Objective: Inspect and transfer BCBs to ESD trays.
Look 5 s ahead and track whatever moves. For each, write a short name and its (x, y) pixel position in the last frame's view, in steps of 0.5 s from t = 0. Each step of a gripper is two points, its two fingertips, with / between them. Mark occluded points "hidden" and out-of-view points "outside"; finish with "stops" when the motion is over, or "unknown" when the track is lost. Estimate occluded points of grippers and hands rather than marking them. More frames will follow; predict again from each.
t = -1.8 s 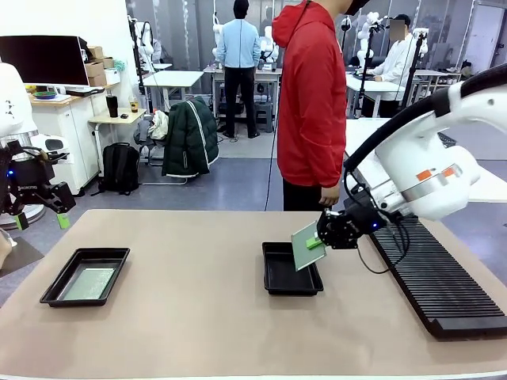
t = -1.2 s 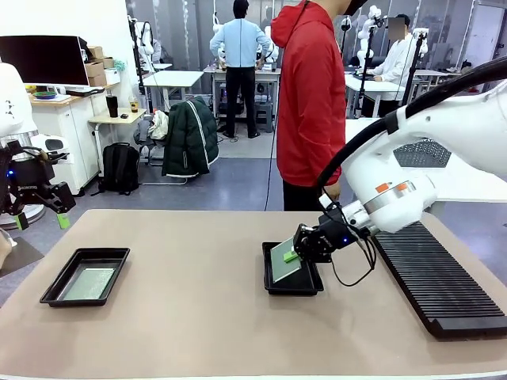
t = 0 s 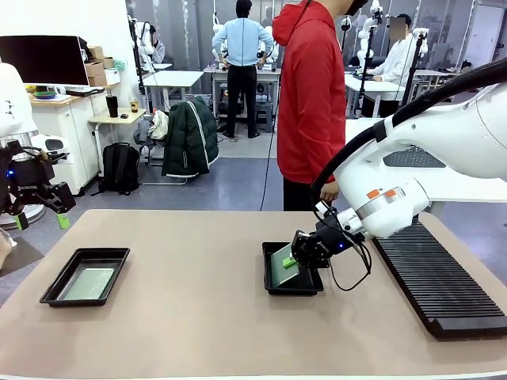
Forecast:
green circuit board: (284, 265) (288, 269) (288, 273) stops
robot's left gripper: (64, 228)/(27, 229) (64, 228)/(27, 229) (64, 228)/(27, 229) (64, 228)/(27, 229) (64, 228)/(27, 229) (64, 228)/(27, 229) (64, 228)/(27, 229) (64, 228)/(27, 229) (65, 227)/(28, 228) (112, 212)/(75, 212) (166, 204)/(130, 207)
robot's right gripper: (285, 266)/(284, 266) (291, 270)/(282, 262) (309, 263)/(287, 251) (338, 249)/(307, 242) (350, 241)/(317, 237) (350, 240)/(317, 237) (350, 240)/(317, 237) (350, 240)/(317, 237) (351, 240)/(317, 236) (367, 242)/(335, 230) (381, 247)/(352, 230)

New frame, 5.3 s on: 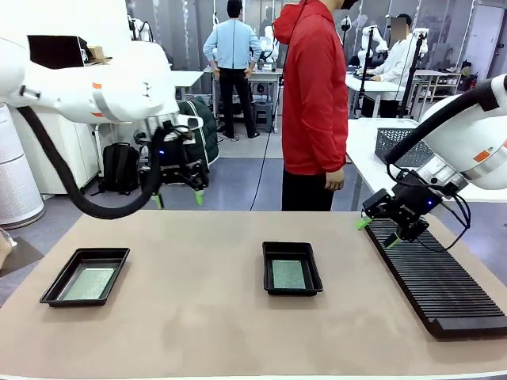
robot's left gripper: (197, 205)/(162, 208) (233, 222)/(198, 224) (261, 233)/(228, 235) (276, 247)/(243, 248) (284, 258)/(251, 258) (282, 261)/(250, 261) (282, 260)/(251, 261) (278, 264)/(255, 265) (272, 265)/(262, 265) (268, 266)/(267, 266) (269, 266)/(268, 266)

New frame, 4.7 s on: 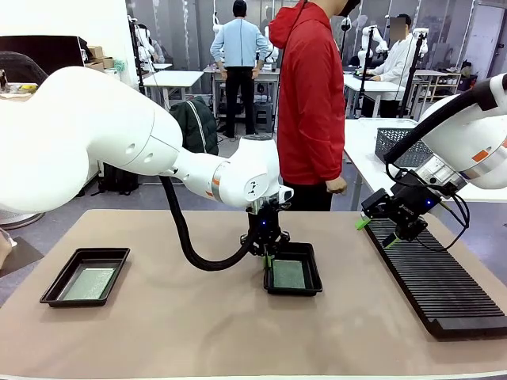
green circuit board: (288, 275) (289, 274) (290, 269) (272, 257) (248, 254) (212, 262) (173, 273) (164, 280) (157, 284) stops
black plastic tray: (291, 269) (292, 269) (292, 264) (272, 250) (248, 248) (212, 256) (175, 267) (165, 273) (158, 277) stops
robot's left gripper: (269, 266)/(268, 266) (269, 266)/(268, 266) (268, 262)/(267, 262) (250, 250)/(249, 250) (234, 245)/(233, 245) (193, 254)/(192, 254) (158, 264)/(157, 264) (146, 272)/(145, 272) (138, 275)/(137, 275) stops

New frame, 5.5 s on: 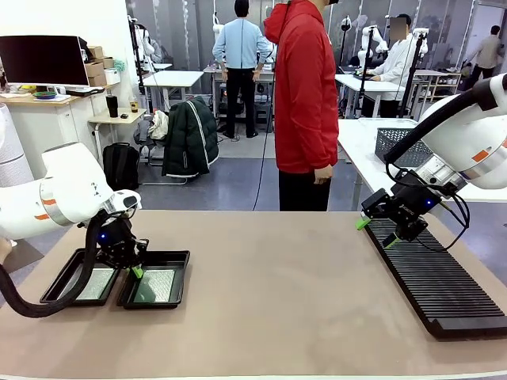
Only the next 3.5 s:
robot's left gripper: (141, 276)/(135, 277) (146, 264)/(122, 267) (142, 242)/(110, 243) (138, 236)/(101, 236) stops

